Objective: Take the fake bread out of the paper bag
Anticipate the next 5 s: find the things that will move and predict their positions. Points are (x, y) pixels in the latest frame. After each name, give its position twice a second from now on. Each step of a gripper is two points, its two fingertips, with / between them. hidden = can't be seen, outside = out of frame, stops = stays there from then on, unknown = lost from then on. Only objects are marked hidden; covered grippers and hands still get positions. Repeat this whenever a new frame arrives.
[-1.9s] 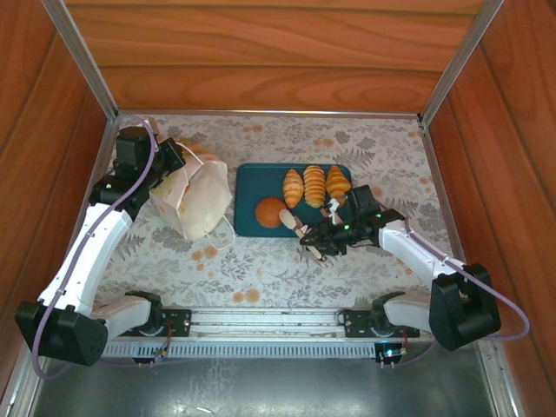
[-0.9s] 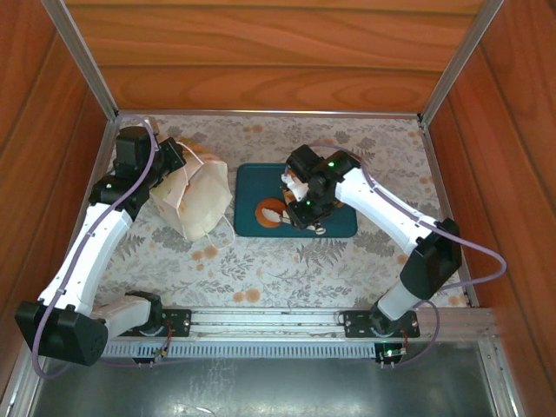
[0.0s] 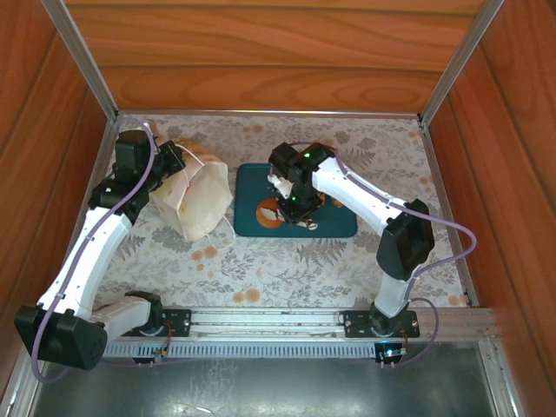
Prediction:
round brown bun: (271, 212) (285, 215) (320, 224) (333, 219) (334, 220) (335, 220) (336, 220) (336, 221) (337, 221) (337, 221) hidden
robot's right gripper: (288, 225)/(297, 220) (302, 230)/(311, 226) (333, 238)/(342, 237) (340, 233)/(350, 233) (341, 236)/(356, 236) (343, 238)/(358, 238) (342, 233)/(358, 233) (340, 225)/(354, 225) (300, 220)/(311, 217) (248, 232)/(256, 225) (224, 232)/(232, 223)

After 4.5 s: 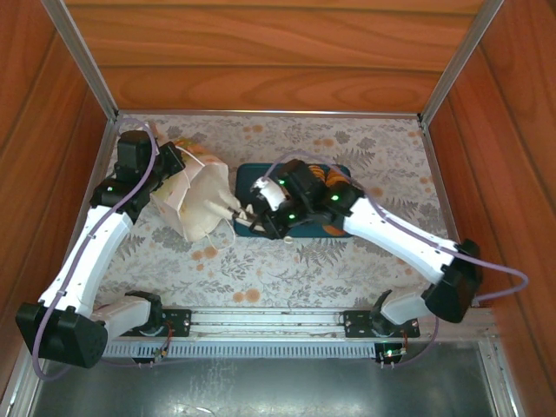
oblong golden bread roll: hidden hidden hidden hidden hidden (187, 182) (187, 184) (187, 185) (187, 186) (181, 196) (187, 199)
robot's right gripper: (251, 231)/(258, 224) (224, 232)/(233, 224) (213, 232)/(221, 222) (207, 225)/(215, 215) (214, 222)/(219, 216) (219, 219)/(225, 214) (209, 216)/(222, 208) (194, 214)/(210, 210) (202, 219)/(212, 215) (210, 226)/(218, 221) (213, 221)/(224, 214)

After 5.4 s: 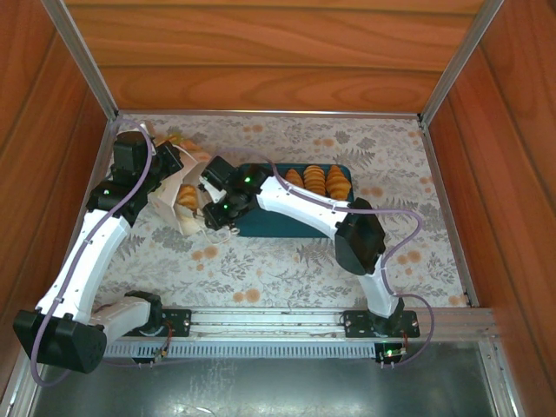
oblong golden bread roll: (187, 198) (187, 198) (189, 197) (223, 204) (257, 210) (271, 218) (273, 221) (280, 222) (281, 223) (282, 223) (290, 222)
robot's right gripper: (207, 226)/(220, 219) (200, 228)/(213, 222) (206, 226)/(215, 221) (228, 230)/(235, 223) (287, 253)/(293, 245) (296, 245)/(303, 238) (302, 245)/(312, 235) (317, 245)/(326, 236) (299, 229)/(310, 221) (284, 229)/(295, 221) (292, 231)/(304, 223)

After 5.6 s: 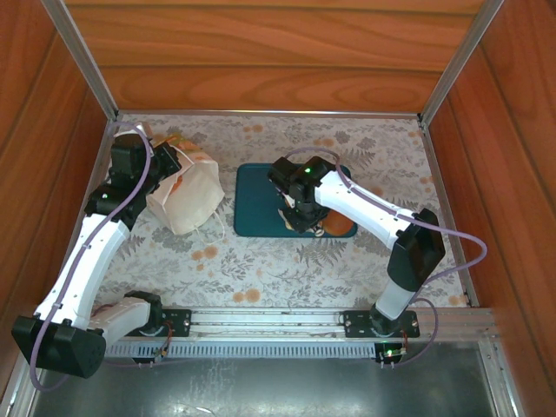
robot's right gripper: (301, 228)/(312, 221) (300, 229)/(312, 221) (286, 229)/(297, 222) (256, 232)/(264, 224) (230, 231)/(238, 222) (215, 222)/(222, 212) (203, 213)/(211, 202) (196, 213)/(204, 202) (199, 211)/(205, 202) (203, 211)/(207, 205) (211, 208)/(215, 202)

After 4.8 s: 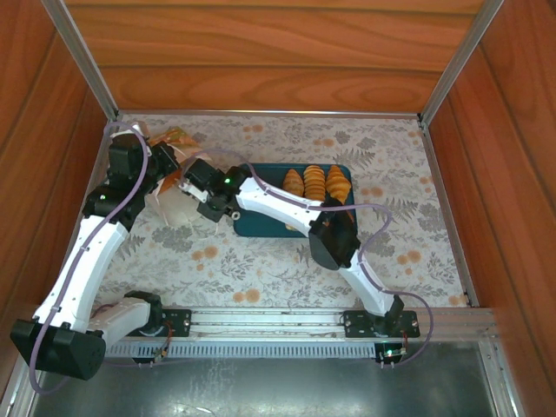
triangular orange pastry: (169, 177) (171, 177) (173, 177) (176, 177) (178, 180) (179, 185) (181, 189) (176, 191) (170, 194) (173, 198) (180, 202)
robot's right gripper: (210, 209)/(214, 203) (199, 206)/(206, 199) (186, 215)/(197, 215) (175, 197)/(185, 202) (175, 197)/(185, 203) (177, 199)/(184, 203) (190, 205)/(196, 207) (200, 209)/(206, 211) (189, 206)/(195, 207) (211, 218)/(218, 218) (212, 218)/(223, 217)

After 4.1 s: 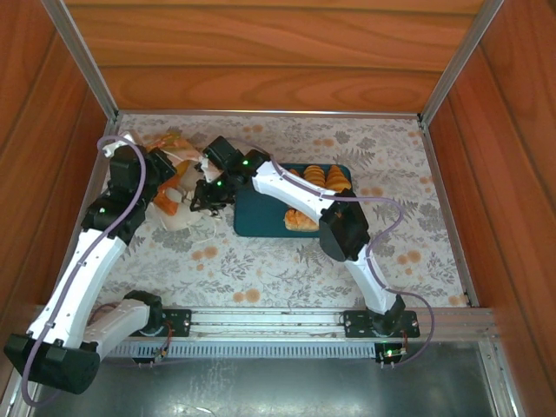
triangular orange pastry: (169, 195) (175, 199) (181, 203) (186, 206) (187, 206) (183, 206) (187, 202) (204, 212) (239, 214) (259, 209) (259, 213)
robot's left gripper: (163, 153)/(163, 153) (176, 157)/(176, 157) (176, 156)/(176, 156) (177, 156)/(177, 155) (177, 155)/(177, 155) (176, 155)/(176, 155) (175, 155)/(175, 155) (172, 156)/(172, 156) (167, 156)/(167, 156) (162, 155)/(162, 155) (162, 155)/(162, 155)
robot's right gripper: (193, 209)/(199, 209) (212, 219)/(220, 218) (212, 217)/(224, 215) (204, 209)/(214, 211) (206, 211)/(218, 213) (203, 213)/(210, 215) (209, 212)/(215, 213) (228, 224)/(234, 225) (267, 231)/(272, 233) (269, 223)/(274, 226) (273, 238)/(283, 241)

